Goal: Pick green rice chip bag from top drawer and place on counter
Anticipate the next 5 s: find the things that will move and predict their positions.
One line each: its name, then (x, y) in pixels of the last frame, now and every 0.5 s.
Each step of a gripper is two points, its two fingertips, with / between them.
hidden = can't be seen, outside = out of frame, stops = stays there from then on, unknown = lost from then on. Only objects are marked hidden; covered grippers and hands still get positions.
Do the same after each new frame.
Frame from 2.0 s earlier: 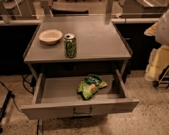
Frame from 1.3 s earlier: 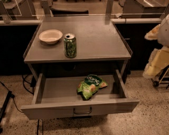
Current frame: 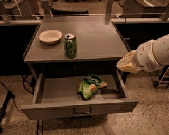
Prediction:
robot gripper with yellow fingers: (117, 64)/(117, 66) (116, 65)/(115, 67) (109, 70)/(108, 73) (97, 76)/(96, 79) (92, 81)/(92, 84) (91, 81)/(91, 84) (90, 81)/(90, 85) (88, 79)/(88, 88) (87, 78)/(87, 91) (87, 78)/(88, 96) (86, 77)/(88, 100)

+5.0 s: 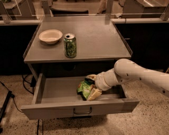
green rice chip bag: (91, 87) (90, 87) (90, 86) (92, 82) (96, 75) (96, 76) (96, 76) (101, 71) (105, 64) (105, 55) (103, 50)
robot gripper with yellow fingers: (86, 77)/(88, 100) (84, 80)/(85, 99) (83, 81)/(84, 96) (87, 76)/(87, 90) (90, 69)/(90, 83) (90, 69)/(90, 84) (90, 68)/(90, 83) (93, 63)/(94, 79) (96, 54)/(97, 70) (98, 45)/(99, 61) (97, 41)/(97, 56)

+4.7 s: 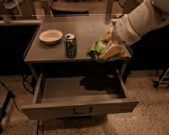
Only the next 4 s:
green rice chip bag: (105, 51) (102, 49) (99, 48) (97, 48) (95, 48) stops
robot gripper with yellow fingers: (98, 42)/(99, 57) (96, 40)/(96, 55) (94, 40)/(93, 54) (91, 40)/(91, 54) (90, 41)/(90, 55) (90, 40)/(89, 54) (90, 40)/(89, 54) (91, 38)/(90, 57) (94, 30)/(93, 64)

